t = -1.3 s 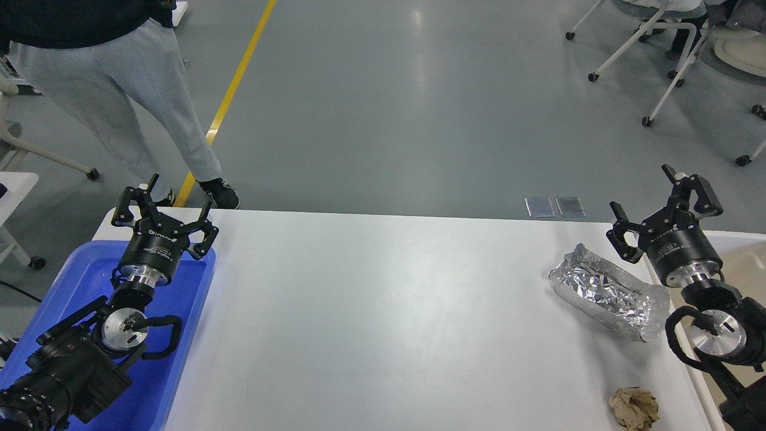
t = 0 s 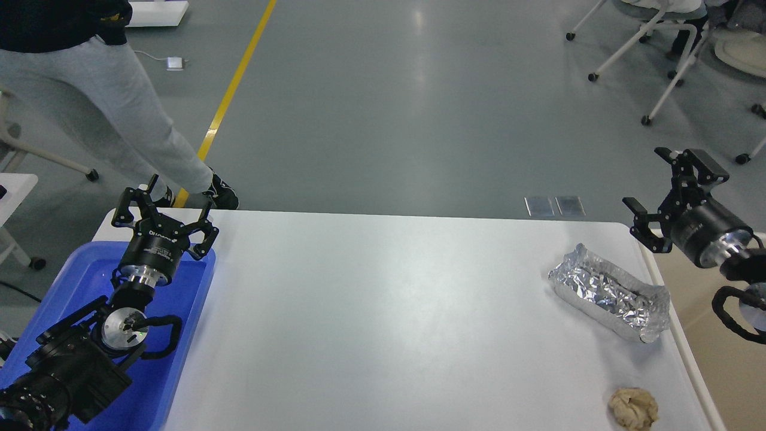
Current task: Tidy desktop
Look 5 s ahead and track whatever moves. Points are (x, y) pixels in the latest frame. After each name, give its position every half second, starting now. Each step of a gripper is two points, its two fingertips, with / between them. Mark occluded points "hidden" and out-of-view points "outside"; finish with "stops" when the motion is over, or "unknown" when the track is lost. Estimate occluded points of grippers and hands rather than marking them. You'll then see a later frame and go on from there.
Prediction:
crumpled aluminum foil tray: (608, 293) (608, 293) (608, 293) (608, 293) (608, 293) (608, 293) (610, 289) (601, 274) (612, 244) (645, 200) (688, 179)
robot's right gripper: (674, 149)/(638, 191) (634, 182)/(646, 226) (657, 236)/(699, 263) (652, 274)/(695, 299) (641, 289)/(681, 313) (651, 297)/(674, 311) (656, 302)/(656, 302) (644, 292)/(644, 292) (659, 259)/(659, 259) (701, 201)/(701, 201) (741, 191)/(741, 191)

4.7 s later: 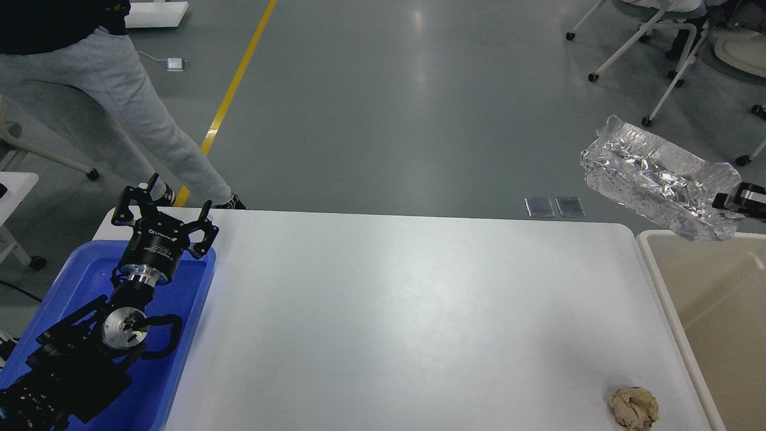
crumpled aluminum foil tray: (659, 180) (708, 178) (759, 171) hidden hidden (761, 306) hidden hidden hidden hidden hidden
robot's right gripper: (713, 187)/(713, 187) (765, 199)/(765, 199) outside outside outside outside outside outside outside outside/(765, 242) (709, 193)/(657, 221)

